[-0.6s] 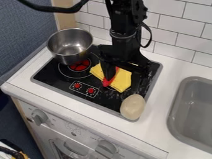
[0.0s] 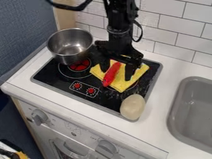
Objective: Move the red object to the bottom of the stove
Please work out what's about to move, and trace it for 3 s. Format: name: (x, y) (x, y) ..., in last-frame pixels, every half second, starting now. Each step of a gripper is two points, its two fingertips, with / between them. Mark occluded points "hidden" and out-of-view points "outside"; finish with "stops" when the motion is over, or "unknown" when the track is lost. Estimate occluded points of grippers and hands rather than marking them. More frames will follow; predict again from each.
red-handled spoon: (116, 66) (116, 66) (116, 66) (116, 67) (113, 62) (98, 65) (77, 80)
robot gripper: (104, 72)/(128, 81) (104, 71)/(126, 80) (105, 71)/(124, 79) (108, 72)/(120, 78) (107, 67)/(116, 70) (89, 70)/(100, 73) (65, 86)/(77, 90)

